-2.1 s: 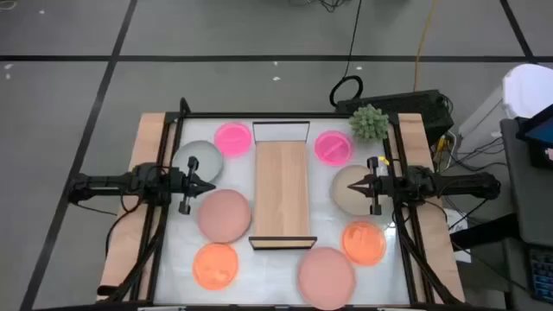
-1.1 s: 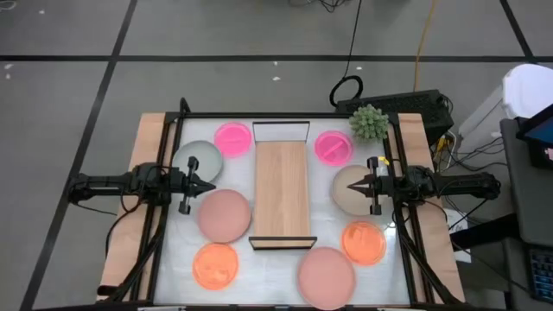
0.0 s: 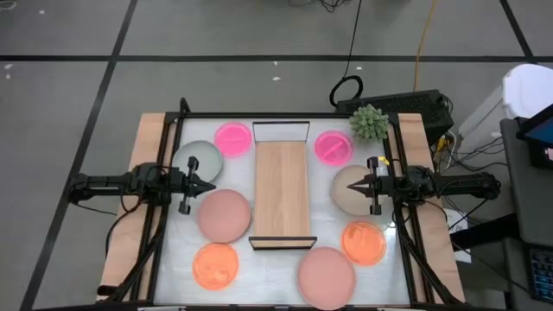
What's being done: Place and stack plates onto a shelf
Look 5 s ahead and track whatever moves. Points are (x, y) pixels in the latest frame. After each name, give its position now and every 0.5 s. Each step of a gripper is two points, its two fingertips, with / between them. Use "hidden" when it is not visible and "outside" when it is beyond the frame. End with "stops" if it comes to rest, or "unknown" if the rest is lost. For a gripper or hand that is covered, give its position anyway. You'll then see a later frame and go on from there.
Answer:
robot's left gripper: (216, 188)/(216, 188) (216, 188)/(216, 188) (216, 188)/(216, 188) (216, 188)/(216, 188) (216, 188)/(216, 188) (216, 188)/(216, 188) (216, 188)/(216, 188) (216, 188)/(216, 188) (215, 187)/(215, 187) (213, 183)/(213, 183) (212, 172)/(212, 172)
robot's right gripper: (346, 188)/(346, 188) (346, 188)/(346, 188) (346, 188)/(346, 188) (350, 183)/(350, 183) (359, 170)/(359, 170) (358, 158)/(358, 158) (350, 160)/(350, 160) (345, 168)/(345, 168) (346, 171)/(346, 171) (340, 177)/(340, 177) (340, 178)/(340, 178)

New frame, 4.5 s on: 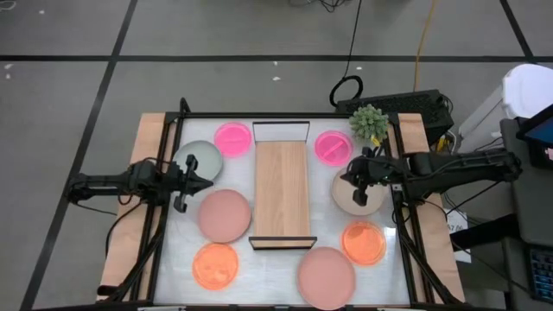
beige plate: (358, 190) (358, 190) (358, 190) (358, 190) (358, 190) (358, 190) (360, 189) (364, 188) (365, 188) (354, 191) (340, 186)
robot's left gripper: (213, 183)/(213, 183) (212, 172)/(212, 172) (234, 181)/(234, 181) (239, 187)/(239, 187) (239, 194)/(239, 194) (239, 194)/(239, 194) (239, 194)/(239, 194) (241, 194)/(241, 194) (241, 193)/(241, 194) stops
robot's right gripper: (340, 177)/(340, 177) (340, 178)/(340, 178) (339, 178)/(339, 178) (334, 177)/(334, 177) (346, 195)/(346, 195) (364, 220)/(364, 219) (366, 220)/(366, 212) (366, 214)/(367, 208) (365, 212)/(365, 211) (358, 213)/(358, 213) (350, 209)/(350, 209)

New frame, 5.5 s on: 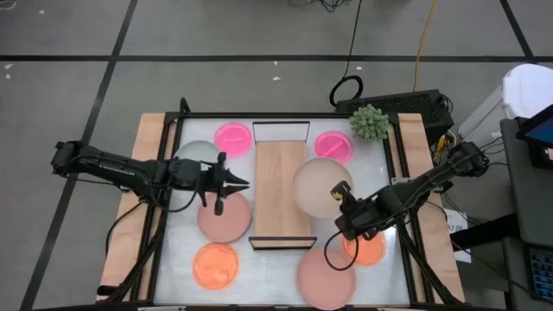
beige plate: (323, 187) (297, 201) (289, 200) (287, 200) (285, 201) (281, 199) (276, 203) (277, 214) (279, 220) stops
robot's left gripper: (250, 183)/(250, 187) (264, 190)/(262, 205) (268, 203)/(261, 212) (270, 211)/(267, 214) (266, 216)/(265, 217) (265, 213)/(264, 214) (256, 220)/(255, 221) (258, 229)/(257, 230) (259, 234)/(258, 235) (264, 236)/(263, 237) (266, 233)/(263, 236)
robot's right gripper: (341, 209)/(341, 209) (323, 216)/(323, 216) (317, 214)/(317, 214) (314, 213)/(314, 213) (309, 213)/(307, 211) (316, 213)/(312, 204) (323, 221)/(319, 211) (325, 218)/(322, 208) stops

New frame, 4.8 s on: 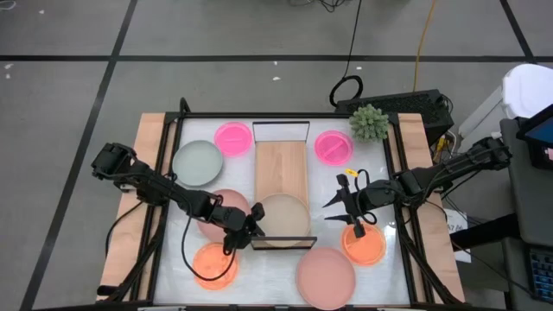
robot's left gripper: (264, 235)/(263, 236) (267, 232)/(262, 238) (267, 231)/(263, 238) (268, 223)/(264, 231) (253, 206)/(251, 214) (247, 193)/(247, 202) (249, 192)/(249, 200) (251, 186)/(253, 195) stops
robot's right gripper: (324, 217)/(322, 208) (325, 218)/(322, 208) (325, 219)/(323, 211) (324, 219)/(323, 218) (317, 217)/(317, 217) (317, 218)/(317, 218) (324, 195)/(324, 195) (335, 171)/(335, 171) (333, 170)/(334, 165) (333, 167)/(333, 163) (334, 164)/(334, 164)

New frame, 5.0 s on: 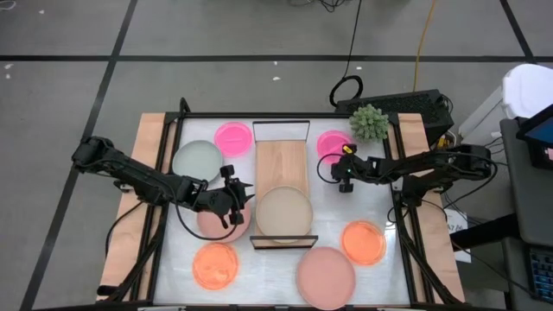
translucent bright pink plate: (335, 148) (332, 147) (326, 146) (319, 143) (306, 150) (291, 158) (282, 158) stops
robot's right gripper: (334, 164)/(334, 164) (331, 163)/(331, 163) (324, 163)/(324, 163) (316, 161)/(316, 161) (309, 171)/(309, 171) (301, 178)/(301, 178) (293, 175)/(293, 175) (291, 171)/(291, 171) (291, 172)/(291, 172) (289, 173)/(289, 173) (291, 172)/(289, 168)

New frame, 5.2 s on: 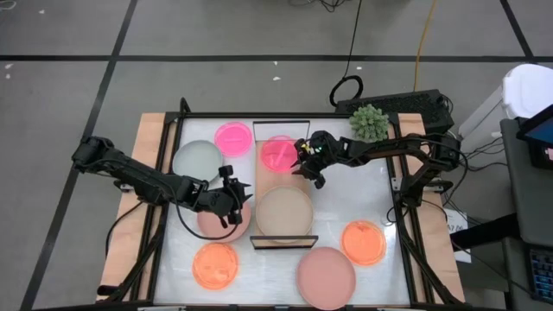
dusty pink plate: (224, 215) (224, 215) (224, 215) (224, 215) (224, 215) (224, 215) (224, 215) (225, 215) (222, 210) (221, 208) (230, 205)
robot's left gripper: (251, 185)/(252, 194) (251, 185)/(252, 194) (246, 194)/(248, 203) (237, 210)/(238, 219) (226, 235)/(224, 244) (206, 236)/(203, 244) (202, 224)/(198, 232) (206, 226)/(203, 231) (206, 228)/(205, 229) (204, 230)/(204, 231) (211, 222)/(211, 223)
robot's right gripper: (291, 172)/(289, 167) (296, 166)/(294, 161) (316, 178)/(316, 173) (326, 193)/(325, 188) (327, 202)/(327, 197) (325, 210)/(325, 205) (321, 218)/(321, 213) stops

